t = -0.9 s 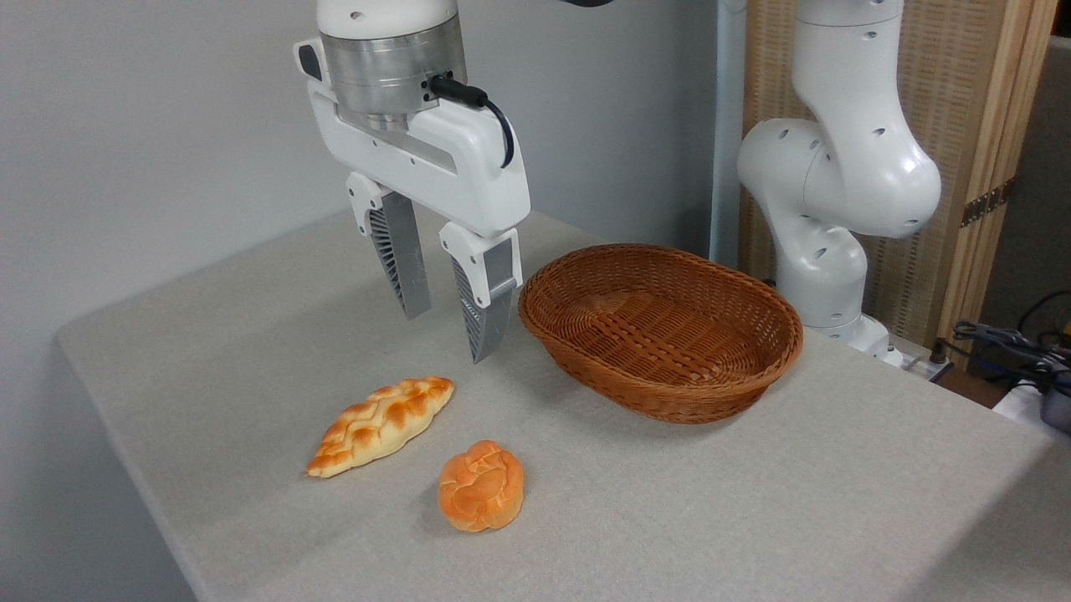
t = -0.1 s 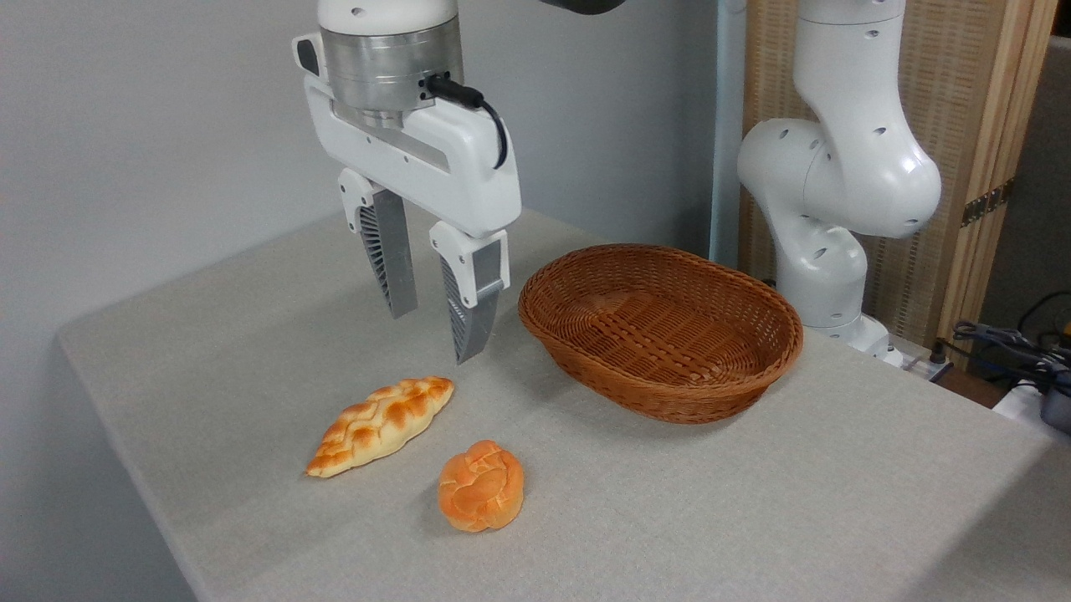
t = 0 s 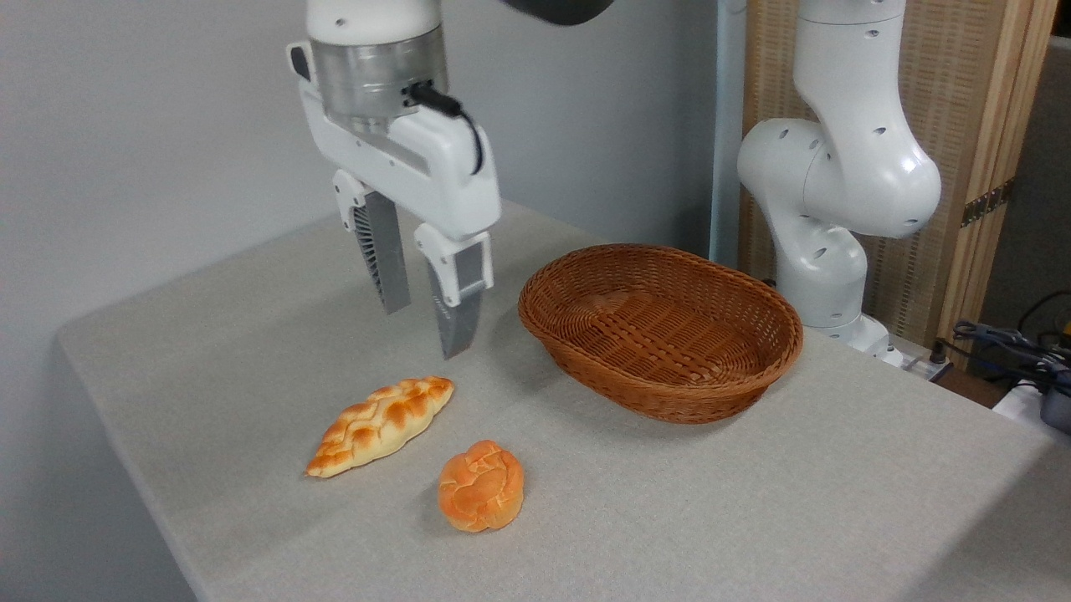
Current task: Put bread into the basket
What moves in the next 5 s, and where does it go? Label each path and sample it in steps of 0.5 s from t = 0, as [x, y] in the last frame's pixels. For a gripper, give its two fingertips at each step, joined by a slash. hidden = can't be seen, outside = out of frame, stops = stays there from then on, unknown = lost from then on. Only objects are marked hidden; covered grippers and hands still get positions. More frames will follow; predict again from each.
long braided bread: [380, 425] [380, 425] [380, 425] [380, 425] [379, 424] [375, 422] [471, 296] [601, 284] [609, 284] [611, 289] [634, 303]
robot gripper: [397, 309]/[455, 355] [355, 356]/[410, 396] [354, 387]/[404, 426] [364, 400]/[410, 437] [369, 404]/[408, 437] [373, 408]/[398, 429] [464, 283]/[488, 300] [590, 275]/[615, 287] [592, 274]/[627, 289] [581, 270]/[626, 291] [572, 263]/[623, 289]

